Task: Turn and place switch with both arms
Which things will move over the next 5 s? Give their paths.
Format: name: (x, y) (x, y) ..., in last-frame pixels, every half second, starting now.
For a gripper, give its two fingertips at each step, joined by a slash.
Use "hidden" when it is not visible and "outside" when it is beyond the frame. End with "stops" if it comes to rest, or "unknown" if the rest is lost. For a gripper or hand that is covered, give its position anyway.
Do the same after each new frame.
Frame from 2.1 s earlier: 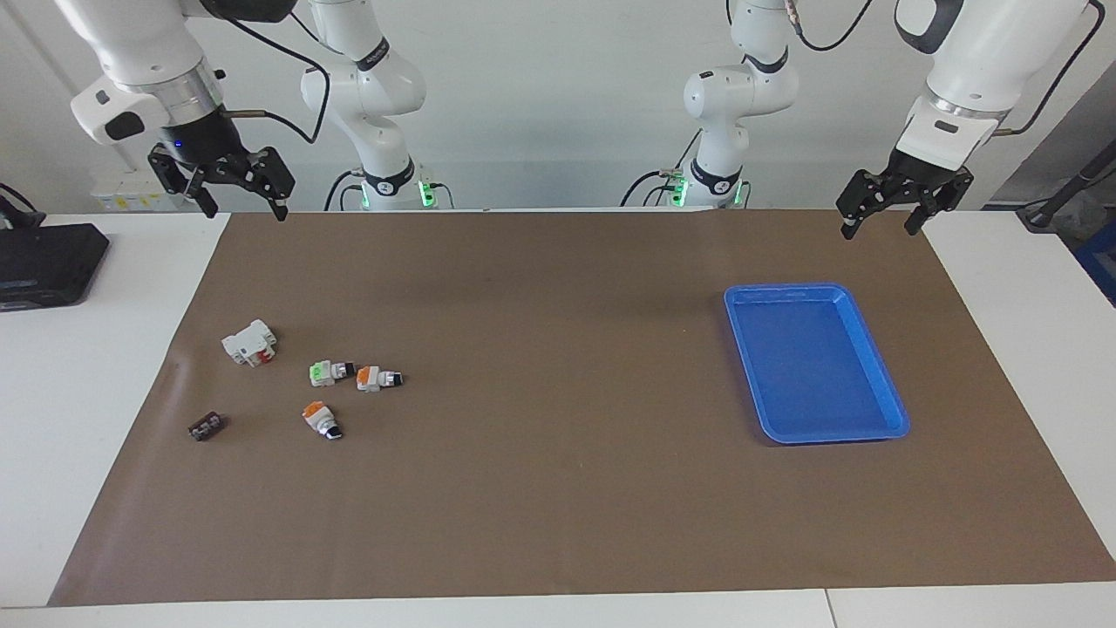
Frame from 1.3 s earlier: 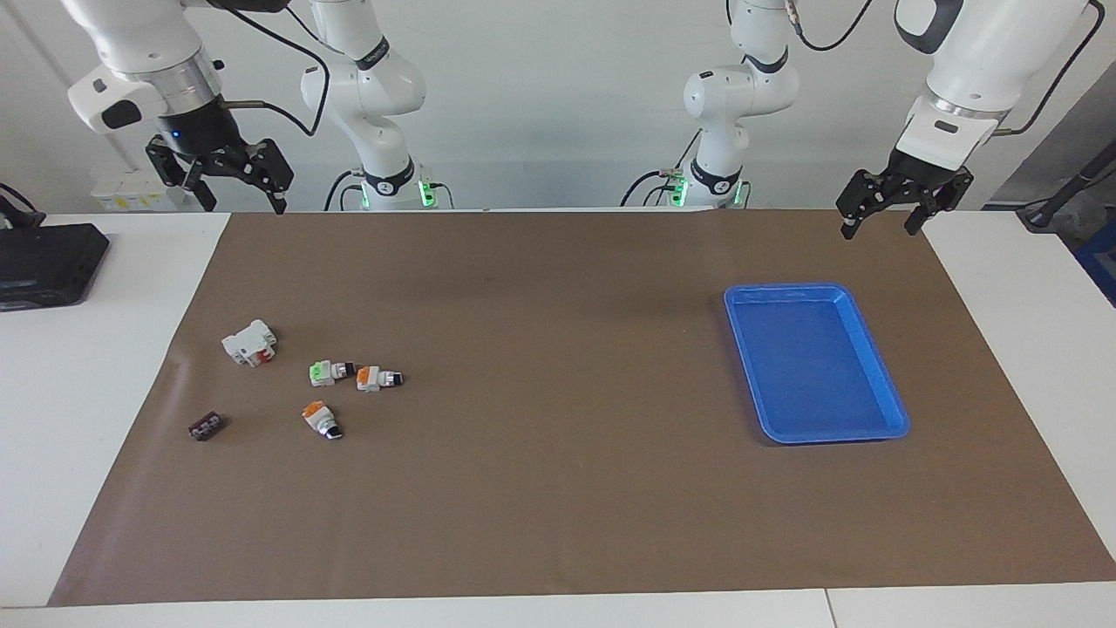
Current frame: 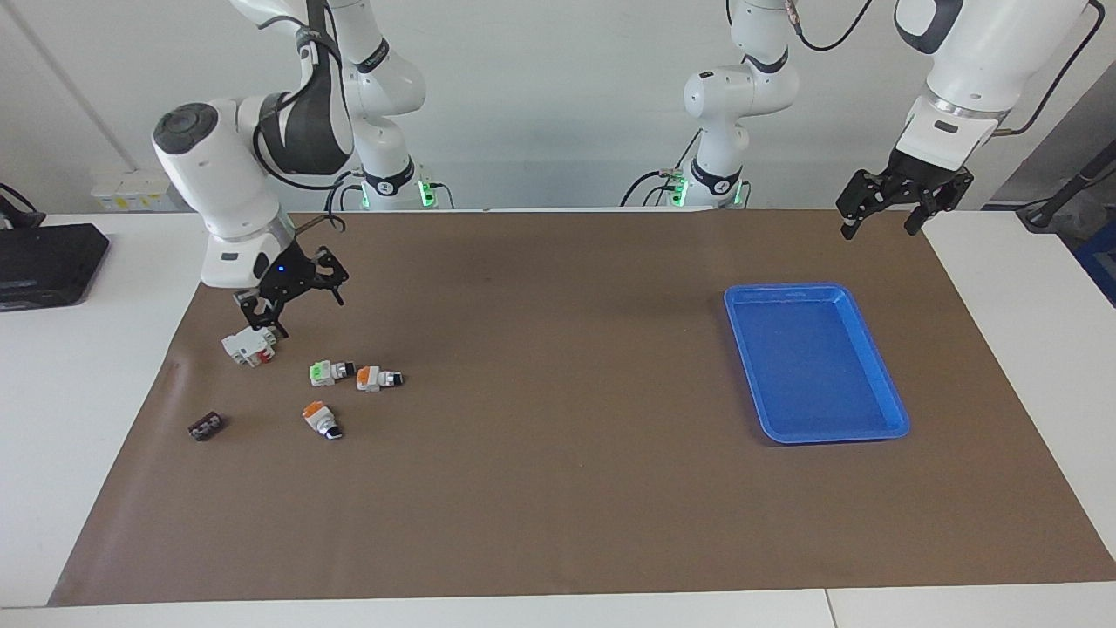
robot's right gripper: (295, 344)/(342, 311) (330, 383)/(354, 342) (355, 398)/(372, 358) (347, 398)/(362, 358) (348, 396)/(365, 356) (349, 395)/(365, 355) (358, 397)/(371, 358) (356, 399)/(367, 363) (363, 398)/(373, 363) (365, 398)/(374, 366) (370, 393)/(375, 375)

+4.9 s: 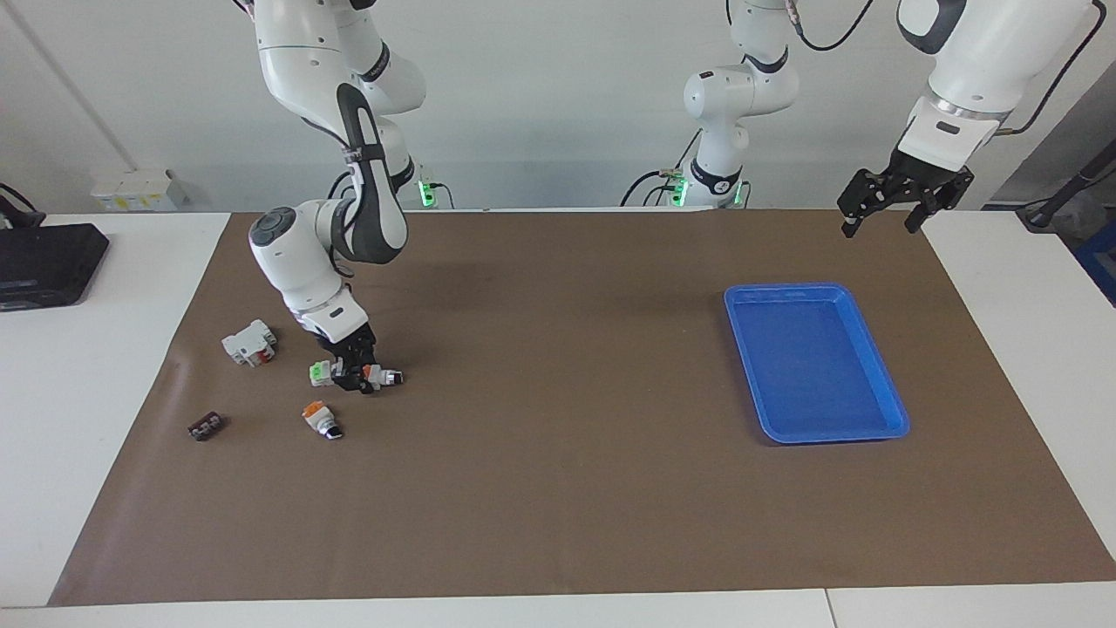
white and orange rotary switch: (380, 377) (393, 365) (434, 335) (554, 256) (606, 229) (628, 217) stops
robot's left gripper: (850, 232)/(909, 227) (852, 232)/(911, 227) (818, 230)/(866, 229) (753, 222)/(779, 227) (719, 222)/(731, 223) (682, 226)/(692, 224) (669, 209)/(677, 207) (660, 205)/(668, 203) (648, 204)/(655, 203) (645, 213)/(650, 211) (645, 211)/(648, 210)
robot's right gripper: (369, 395)/(375, 373) (384, 382)/(386, 364) (472, 338)/(472, 320) (548, 274)/(548, 256) (596, 251)/(594, 236) (616, 241)/(615, 226) stops

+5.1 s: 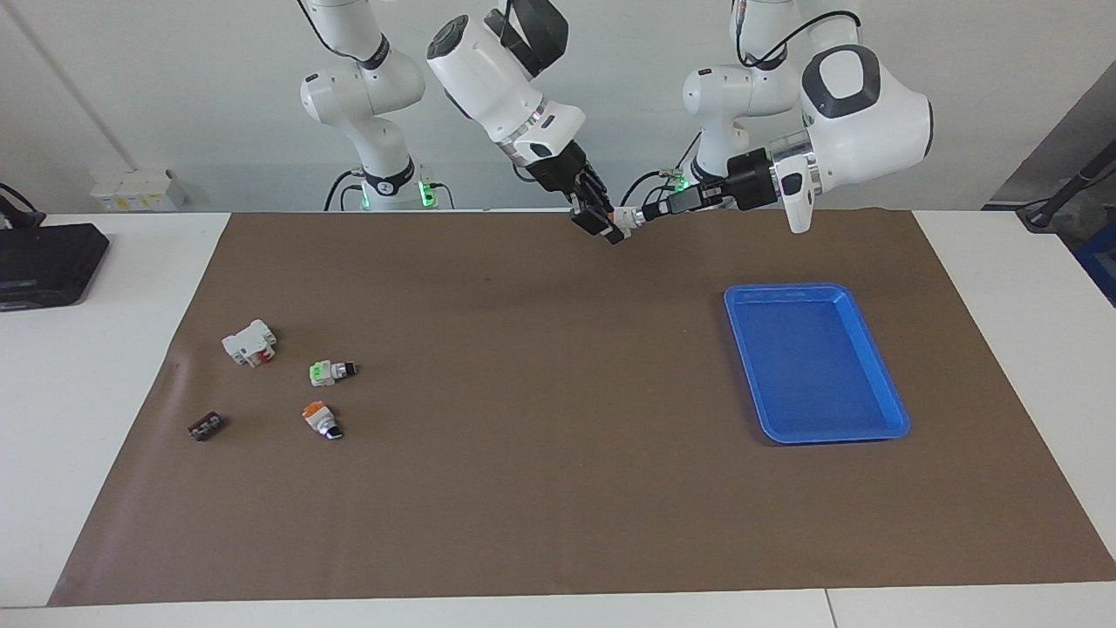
robot's left gripper: (645, 213)/(649, 212) (648, 218)/(652, 217) (648, 218)/(651, 217) (647, 220)/(648, 219) (645, 220)/(647, 220) (646, 218)/(648, 220) (647, 210)/(650, 213) (649, 204)/(652, 209) (653, 201)/(655, 206) (653, 197)/(656, 202) (660, 191)/(663, 196)

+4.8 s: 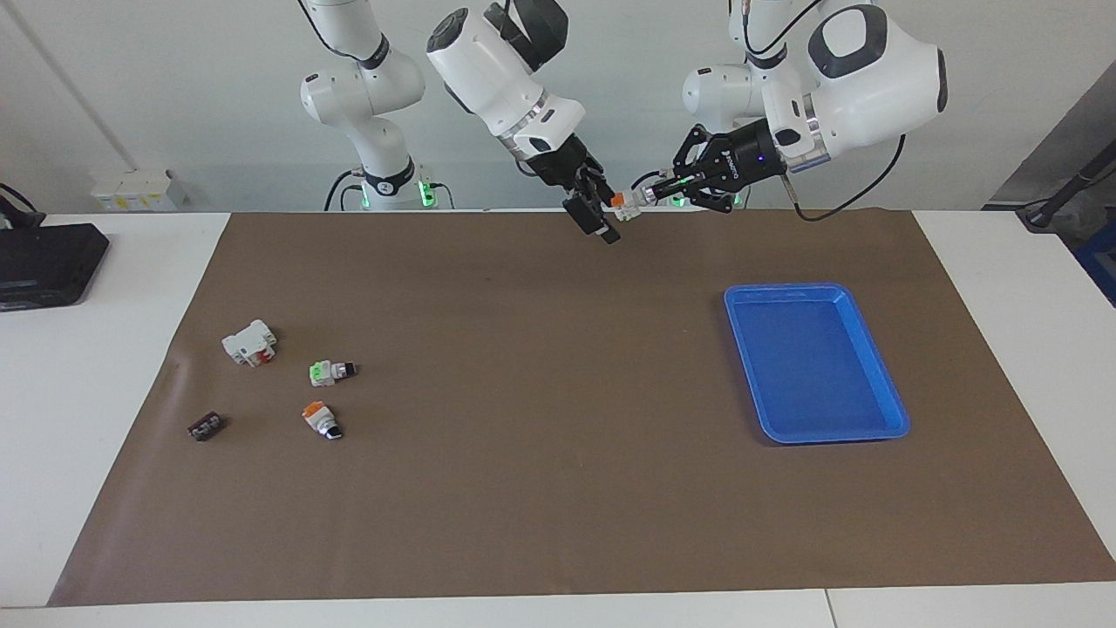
white and orange rotary switch: (635, 201) (663, 217) (734, 243) (801, 261) (832, 283) (838, 306) (824, 340) (817, 353) stops
robot's left gripper: (656, 188)/(658, 194) (683, 202)/(686, 207) (744, 229)/(748, 233) (824, 241)/(828, 243) (845, 265)/(850, 266) (850, 295)/(854, 295) (846, 300)/(856, 300) (878, 297)/(914, 297) (855, 271)/(895, 272) (827, 224)/(871, 226) (840, 205)/(902, 206)
robot's right gripper: (617, 240)/(617, 208) (536, 286)/(552, 247) (442, 314)/(482, 273) (362, 322)/(422, 295) (237, 268)/(303, 263) (231, 247)/(290, 251) (237, 247)/(296, 250) (236, 245)/(296, 250) (244, 243)/(306, 246) stops

